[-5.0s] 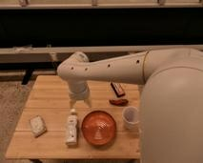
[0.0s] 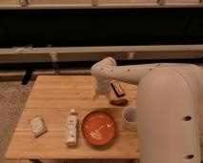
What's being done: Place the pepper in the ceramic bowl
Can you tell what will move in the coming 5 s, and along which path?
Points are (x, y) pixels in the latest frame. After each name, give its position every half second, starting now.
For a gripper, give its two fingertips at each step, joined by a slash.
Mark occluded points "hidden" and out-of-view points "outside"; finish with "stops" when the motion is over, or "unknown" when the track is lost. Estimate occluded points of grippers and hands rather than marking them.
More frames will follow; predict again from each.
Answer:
dark red pepper: (119, 102) (120, 102) (120, 102) (121, 103) (121, 103) (122, 103) (123, 103) (123, 103) stops
robot's right gripper: (92, 100)/(108, 99) (95, 99)/(111, 99) (97, 99)/(112, 99) (99, 99)/(114, 100) (99, 99)/(114, 100) (99, 100)/(116, 101) (100, 100)/(116, 102) (100, 100)/(117, 102) (98, 100)/(119, 102) (99, 100)/(120, 102) (100, 98)/(122, 100)

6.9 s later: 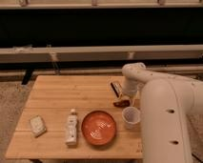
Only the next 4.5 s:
dark red pepper: (122, 103) (120, 106) (117, 108) (113, 113) (110, 117) (106, 122) (103, 128) (101, 129) (98, 129) (96, 129)
robot's right gripper: (119, 101)/(130, 105) (123, 102)/(125, 103) (120, 105)/(121, 105) (115, 107)/(117, 108) (112, 111)/(113, 111) (107, 116)/(108, 116) (102, 122)/(108, 122) (93, 123)/(113, 121) (89, 123)/(115, 120) (89, 123)/(115, 120)

